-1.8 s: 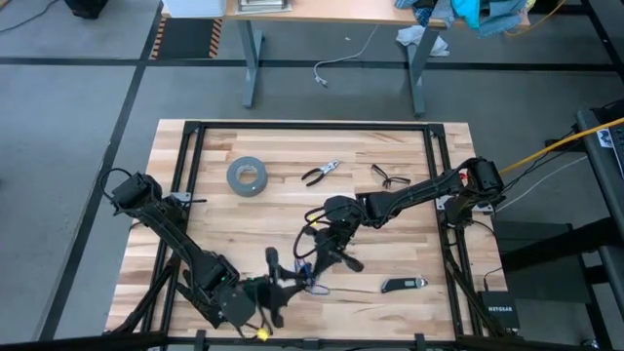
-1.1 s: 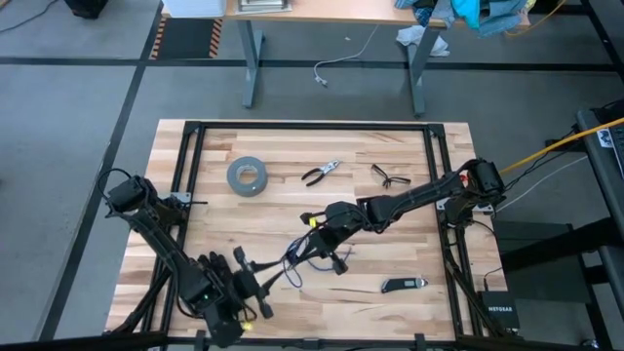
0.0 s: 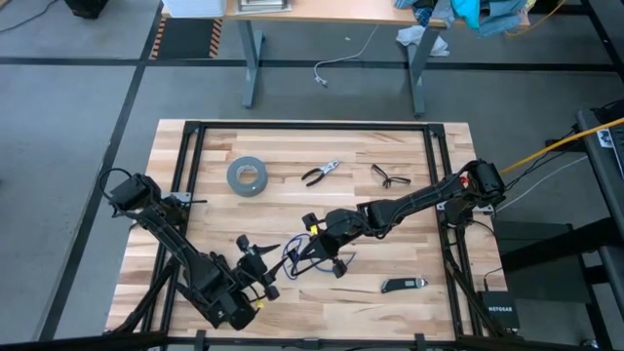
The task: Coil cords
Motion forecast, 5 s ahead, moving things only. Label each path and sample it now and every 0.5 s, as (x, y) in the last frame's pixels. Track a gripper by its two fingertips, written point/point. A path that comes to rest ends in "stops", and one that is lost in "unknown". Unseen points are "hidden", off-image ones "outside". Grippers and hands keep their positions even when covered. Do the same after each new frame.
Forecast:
blue cord on small spool: (298, 256) (299, 255) (299, 254) (296, 257) (286, 253) (283, 253) (284, 257) (288, 260) (281, 251) (287, 254) (286, 258)
robot's left gripper: (281, 245)/(288, 256) (286, 247)/(289, 252) (287, 250)/(287, 250) (282, 249)/(282, 250) (271, 242)/(271, 242) (270, 243)/(270, 244) (271, 246)/(271, 246) (272, 245)/(272, 245) (269, 242)/(269, 242) (269, 247)/(269, 247) (272, 249)/(272, 249)
robot's right gripper: (300, 259)/(300, 258) (301, 259)/(301, 259) (302, 257)/(301, 256) (315, 248)/(312, 237) (299, 247)/(301, 235) (291, 234)/(295, 222) (286, 239)/(286, 236) (289, 251)/(289, 249) (298, 248)/(300, 240) (286, 244)/(287, 228) (284, 246)/(284, 240)

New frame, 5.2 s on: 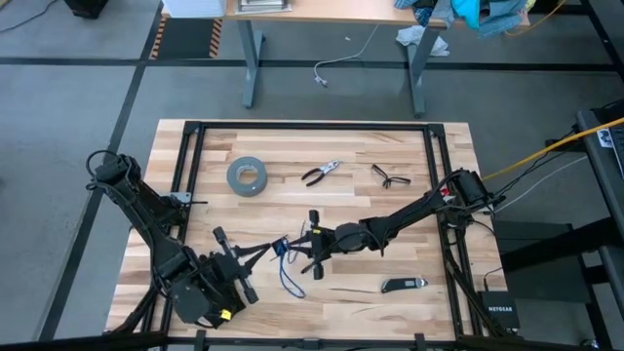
blue cord on small spool: (286, 259) (286, 257) (286, 254) (287, 253) (289, 251) (291, 247) (292, 238) (292, 229) (293, 223) stops
robot's left gripper: (270, 245)/(270, 245) (264, 240)/(264, 240) (263, 240)/(263, 240) (263, 239)/(263, 239) (261, 240)/(261, 240) (262, 236)/(262, 236) (268, 229)/(268, 229) (273, 220)/(273, 220) (274, 220)/(274, 220) (276, 221)/(276, 221) (285, 219)/(285, 219)
robot's right gripper: (286, 245)/(286, 244) (295, 255)/(295, 254) (304, 268)/(304, 268) (321, 266)/(321, 266) (328, 267)/(329, 263) (343, 270)/(344, 257) (301, 252)/(306, 238) (282, 245)/(287, 235) (287, 235)/(287, 234) (283, 241)/(283, 240) (278, 246)/(278, 246)

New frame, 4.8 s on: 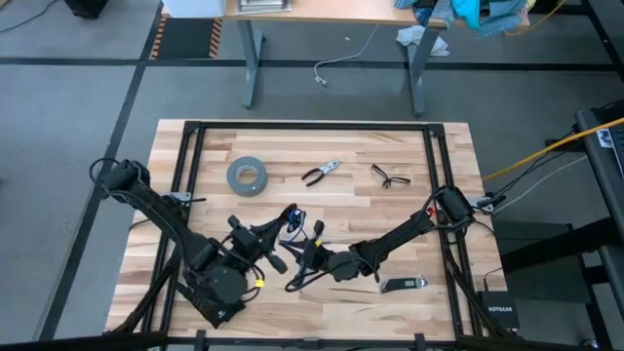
blue cord on small spool: (296, 222) (295, 231) (293, 239) (294, 241) (296, 234) stops
robot's left gripper: (283, 219)/(283, 219) (284, 224)/(284, 224) (281, 232)/(281, 232) stops
robot's right gripper: (280, 242)/(280, 242) (277, 254)/(277, 254) (283, 268)/(283, 267) (316, 283)/(314, 267) (303, 258)/(305, 245) (296, 249)/(299, 239) (292, 247)/(296, 237) (291, 244)/(295, 234) (291, 241)/(292, 236) stops

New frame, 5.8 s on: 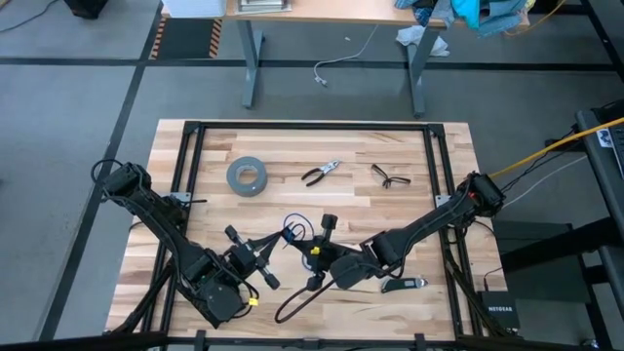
blue cord on small spool: (295, 236) (295, 236) (295, 236) (295, 239) (295, 243) (295, 246) (296, 248) (301, 248) (309, 244) stops
robot's left gripper: (280, 233)/(280, 233) (279, 231)/(279, 231) (280, 232)/(280, 232) (279, 237)/(279, 237) (282, 245)/(282, 245) (285, 248)/(285, 248) (285, 248)/(285, 248) (282, 247)/(288, 258) (279, 255)/(284, 270) (303, 262)/(306, 276) (305, 249)/(311, 262)
robot's right gripper: (293, 244)/(293, 243) (294, 248)/(294, 248) (295, 244)/(296, 242) (307, 248)/(308, 242) (302, 254)/(301, 245) (299, 257)/(299, 254) (299, 260)/(299, 260) (301, 263)/(301, 262) (312, 252)/(312, 252) stops

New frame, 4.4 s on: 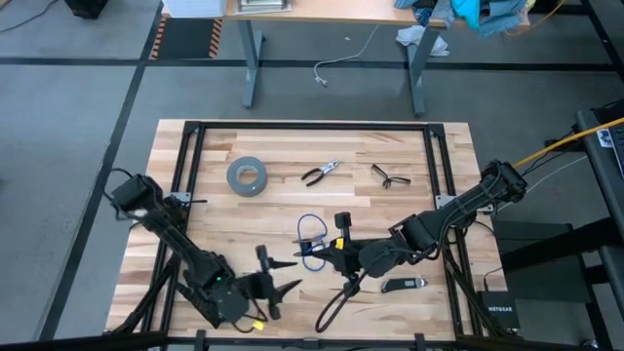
robot's left gripper: (299, 264)/(302, 279) (306, 250)/(311, 262) (302, 245)/(308, 257) (310, 240)/(313, 248) (308, 245)/(311, 252) (308, 245)/(310, 251) (307, 246)/(308, 247) (306, 245)/(306, 245) (301, 247)/(301, 247) (299, 249)/(299, 249) (295, 244)/(295, 244)
robot's right gripper: (314, 253)/(314, 253) (315, 255)/(315, 255) (316, 254)/(316, 254) (317, 256)/(317, 256) (317, 255)/(317, 255) (317, 256)/(317, 256) (318, 258)/(318, 257) (320, 258)/(320, 258) (323, 258)/(323, 258) (321, 256)/(321, 256) (321, 263)/(321, 263)

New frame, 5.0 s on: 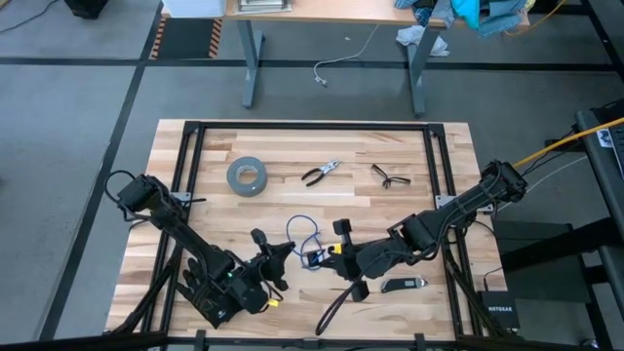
blue cord on small spool: (309, 249) (313, 249) (310, 250) (308, 252) (311, 259) (313, 265) (314, 269) (312, 270) (313, 268) stops
robot's left gripper: (295, 244)/(295, 244) (300, 249)/(300, 249) (298, 250)/(298, 250) (291, 245)/(291, 245) (307, 249)/(307, 249) (322, 259)/(322, 259) (323, 262)/(323, 263) (318, 267)/(318, 268) (316, 268)/(315, 274) (315, 267)/(314, 275) (311, 262)/(310, 269)
robot's right gripper: (321, 263)/(321, 263) (327, 261)/(327, 261) (328, 265)/(328, 264) (328, 268)/(328, 268) (323, 277)/(323, 277) (321, 288)/(321, 288) (320, 294)/(320, 294) (318, 293)/(318, 293) (318, 290)/(318, 290) (327, 281)/(326, 281) (326, 278)/(326, 278)

